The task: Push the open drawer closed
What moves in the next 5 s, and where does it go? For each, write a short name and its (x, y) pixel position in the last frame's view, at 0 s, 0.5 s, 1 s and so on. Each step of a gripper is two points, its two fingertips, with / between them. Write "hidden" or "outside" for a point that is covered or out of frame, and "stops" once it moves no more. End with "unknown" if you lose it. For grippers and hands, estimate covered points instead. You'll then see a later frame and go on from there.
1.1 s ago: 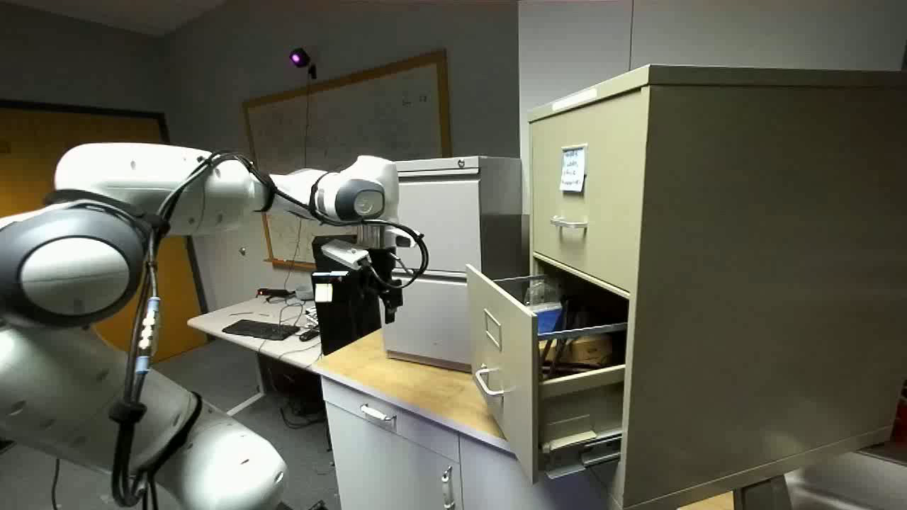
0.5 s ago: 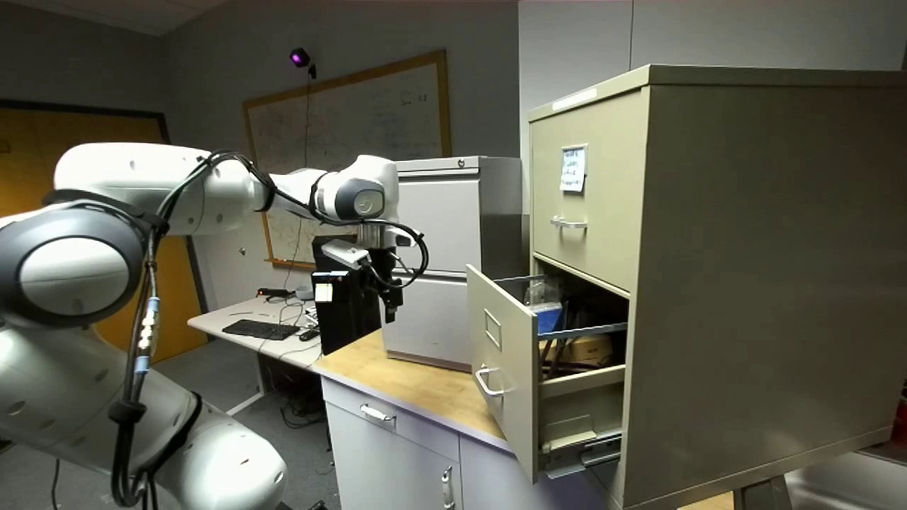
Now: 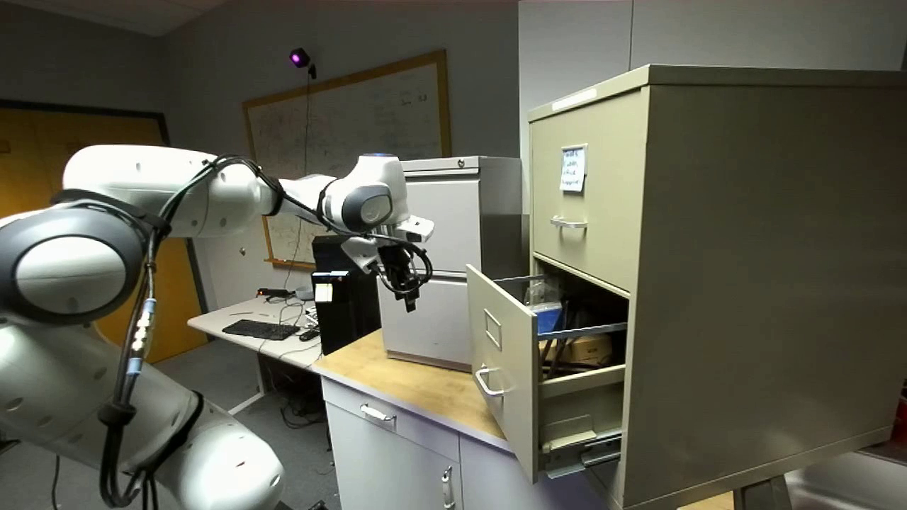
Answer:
beige filing cabinet drawer: (543, 368) (543, 368) (548, 367) (553, 366) (556, 365) (557, 364) (557, 364) (558, 364) (562, 362) (569, 359) (574, 357)
gripper: (411, 310)/(400, 299) (459, 307)/(458, 304) (474, 306)/(474, 305) (485, 304)/(485, 303) (490, 303)/(490, 302) (494, 310)/(494, 308) (536, 381)/(537, 379) (546, 386)/(546, 385) (535, 347)/(535, 347) (543, 333)/(543, 333) (558, 327)/(558, 327)

